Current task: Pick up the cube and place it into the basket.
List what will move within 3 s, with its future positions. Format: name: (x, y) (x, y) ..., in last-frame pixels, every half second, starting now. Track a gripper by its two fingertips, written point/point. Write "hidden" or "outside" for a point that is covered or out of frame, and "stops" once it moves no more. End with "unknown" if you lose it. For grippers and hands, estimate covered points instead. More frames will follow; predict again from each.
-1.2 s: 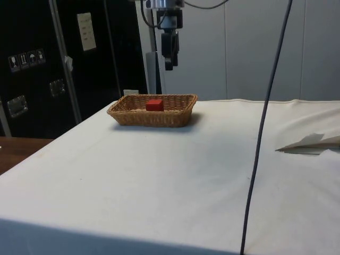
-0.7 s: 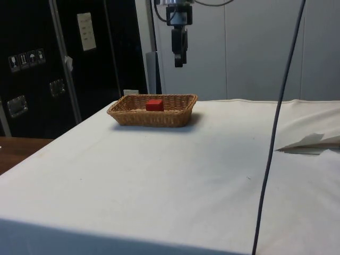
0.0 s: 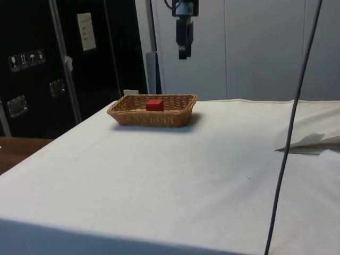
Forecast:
black two-finger gripper: (183, 58)/(188, 56) (176, 54)/(183, 52) (169, 54)/(177, 53) (164, 57)/(171, 56) (160, 60)/(167, 58) (156, 62)/(165, 60) (155, 62)/(165, 60)

